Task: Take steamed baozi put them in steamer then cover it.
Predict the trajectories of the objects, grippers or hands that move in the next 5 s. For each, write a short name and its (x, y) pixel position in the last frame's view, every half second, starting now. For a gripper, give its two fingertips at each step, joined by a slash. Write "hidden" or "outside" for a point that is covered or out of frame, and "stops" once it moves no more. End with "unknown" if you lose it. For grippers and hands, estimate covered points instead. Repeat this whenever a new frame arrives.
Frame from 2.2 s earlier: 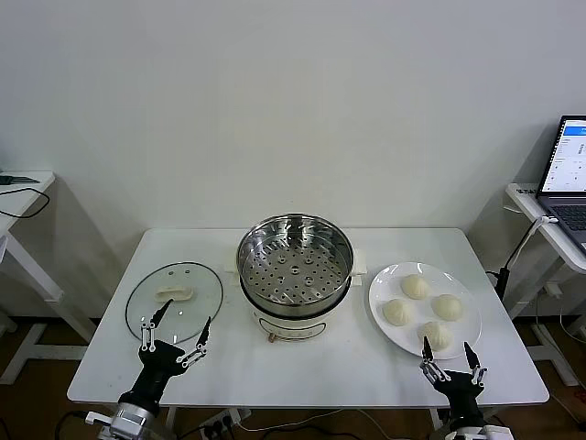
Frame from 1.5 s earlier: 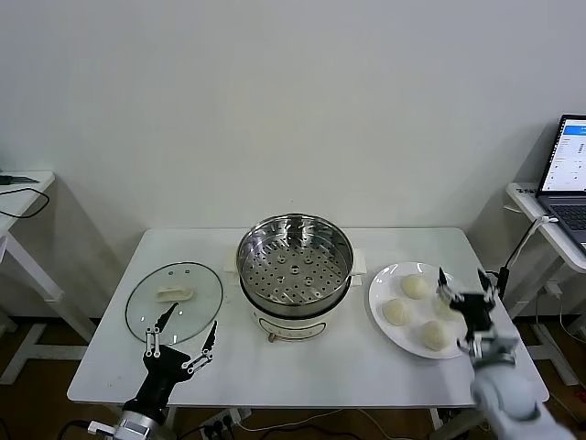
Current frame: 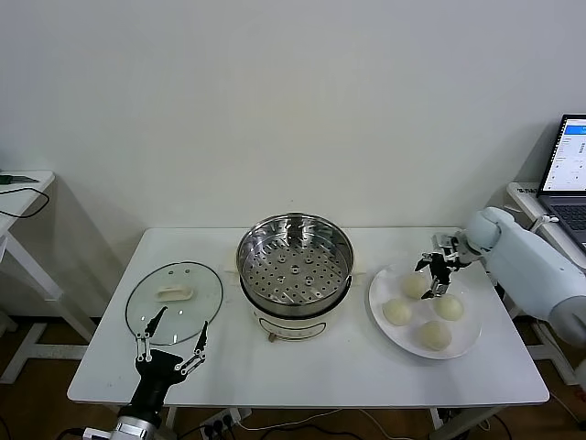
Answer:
white baozi: (415, 286) (406, 265) (396, 244) (366, 226) (317, 226) (295, 242) (289, 247) stops
robot's right gripper: (420, 271)/(426, 299) (416, 274)/(422, 298) (404, 245)/(415, 268) (341, 206)/(365, 222) (296, 228)/(323, 234) (282, 242)/(308, 247) (279, 237)/(311, 244) (346, 205)/(368, 231) (399, 261)/(410, 290) (400, 291)/(408, 321) (395, 300)/(402, 327)

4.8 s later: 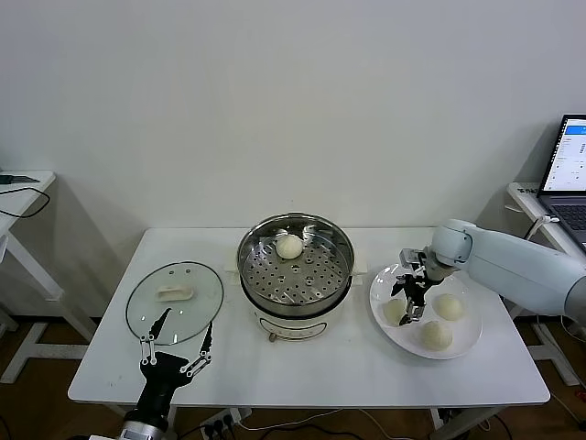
white baozi: (397, 312) (397, 312) (385, 264) (353, 239) (290, 247) (271, 266) (269, 274) stops
robot's right gripper: (396, 297)/(403, 326) (397, 300)/(403, 323) (393, 253)/(402, 275) (333, 222)/(344, 244) (286, 244)/(297, 265) (266, 260)/(276, 280) (263, 260)/(276, 288) (312, 232)/(328, 261) (408, 261)/(424, 291) (429, 305)/(445, 336) (432, 320)/(447, 351)

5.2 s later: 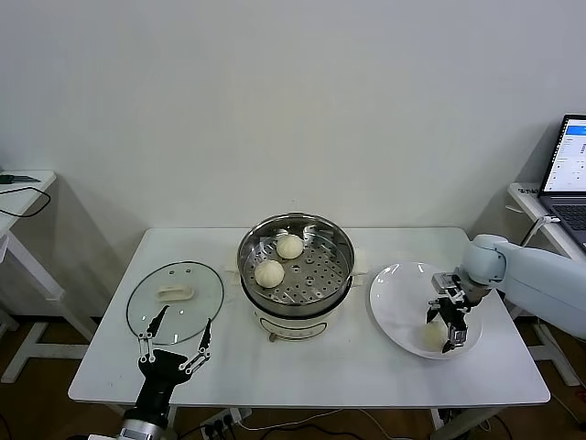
white baozi: (436, 335) (429, 321) (387, 264) (326, 248) (310, 278) (307, 288) stops
robot's right gripper: (432, 324)/(446, 352) (428, 313)/(441, 337) (366, 236)/(388, 256) (309, 252)/(338, 256) (296, 285)/(325, 280) (293, 294)/(325, 287) (298, 260)/(333, 261) (387, 221)/(409, 250) (444, 262)/(456, 292) (451, 287)/(459, 317) (448, 292)/(454, 317)

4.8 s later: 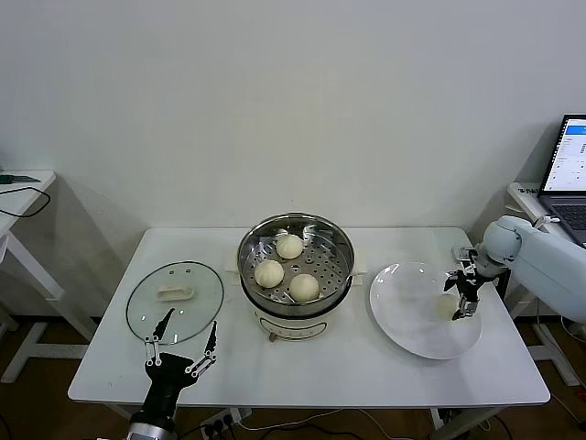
white baozi: (448, 307) (445, 297) (424, 277) (375, 242) (346, 243) (331, 253) (322, 259) stops
robot's left gripper: (170, 309)/(215, 321) (166, 306)/(211, 318) (167, 300)/(213, 313) (167, 296)/(213, 310) (162, 295)/(208, 308) (158, 294)/(205, 306) (152, 290)/(200, 302) (145, 278)/(192, 291) (154, 270)/(191, 287) (168, 281)/(187, 302) (173, 281)/(183, 302)
robot's right gripper: (450, 290)/(457, 319) (448, 293)/(453, 315) (427, 254)/(436, 275) (369, 225)/(382, 246) (330, 232)/(343, 252) (320, 245)/(332, 264) (315, 246)/(331, 271) (315, 216)/(328, 247) (372, 152)/(347, 181) (454, 202)/(418, 209) (452, 255)/(416, 258)

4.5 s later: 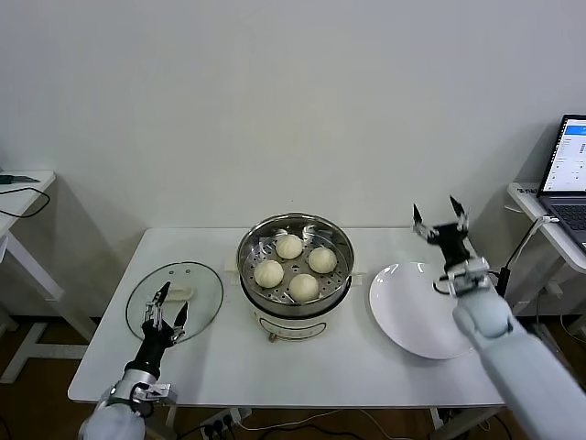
glass lid with white handle: (174, 302) (174, 302) (174, 302) (174, 302) (174, 302) (172, 300) (162, 282) (174, 241) (259, 239) (291, 249) (295, 254)
robot's left gripper: (168, 281)/(187, 302) (173, 281)/(183, 302) (172, 275)/(180, 295) (172, 267)/(180, 288) (174, 265)/(179, 281) (174, 274)/(176, 277) (151, 252)/(153, 255) (159, 199)/(163, 203) (258, 196)/(261, 200) (292, 210)/(293, 215) (300, 215)/(301, 220)
robot's right gripper: (454, 202)/(418, 209) (452, 255)/(416, 258) (442, 273)/(407, 275) (440, 279)/(405, 281) (439, 281)/(405, 283) (438, 279)/(403, 281) (436, 278)/(401, 280) (439, 276)/(404, 277) (450, 281)/(414, 281) (457, 285)/(421, 283) (457, 285)/(421, 283)

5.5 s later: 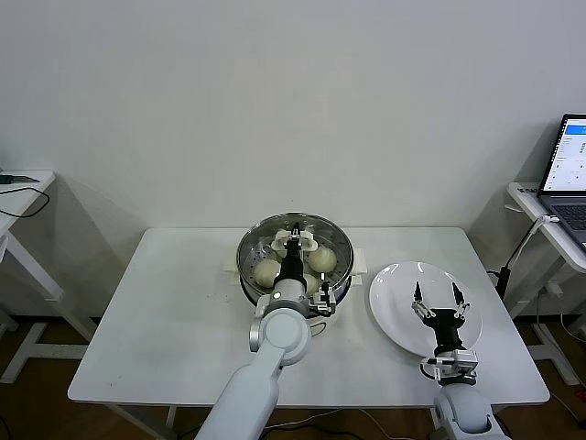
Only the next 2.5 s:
robot's left gripper: (297, 221)/(298, 225) (297, 222)/(297, 226) (295, 221)/(296, 232) (293, 212)/(302, 240) (215, 226)/(240, 253) (175, 252)/(213, 267)

